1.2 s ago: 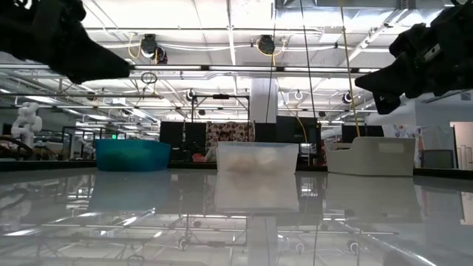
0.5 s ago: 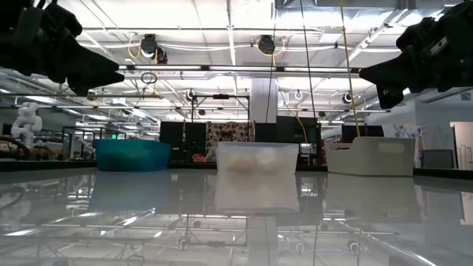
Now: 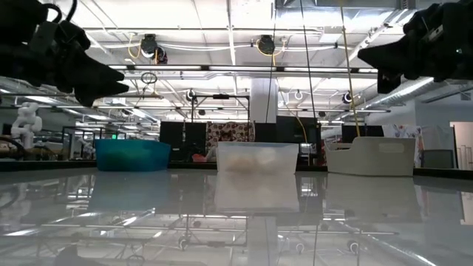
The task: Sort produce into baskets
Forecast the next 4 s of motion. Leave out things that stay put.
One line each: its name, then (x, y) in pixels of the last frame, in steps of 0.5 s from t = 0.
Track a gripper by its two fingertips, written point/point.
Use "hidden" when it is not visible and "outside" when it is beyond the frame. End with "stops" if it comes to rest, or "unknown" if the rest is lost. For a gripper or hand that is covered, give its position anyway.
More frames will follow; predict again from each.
robot's left gripper: (128, 89)/(123, 78) (129, 98)/(126, 88) stops
robot's right gripper: (357, 55)/(357, 55) (354, 83)/(354, 83) (362, 107)/(362, 107) (368, 124)/(368, 124) stops

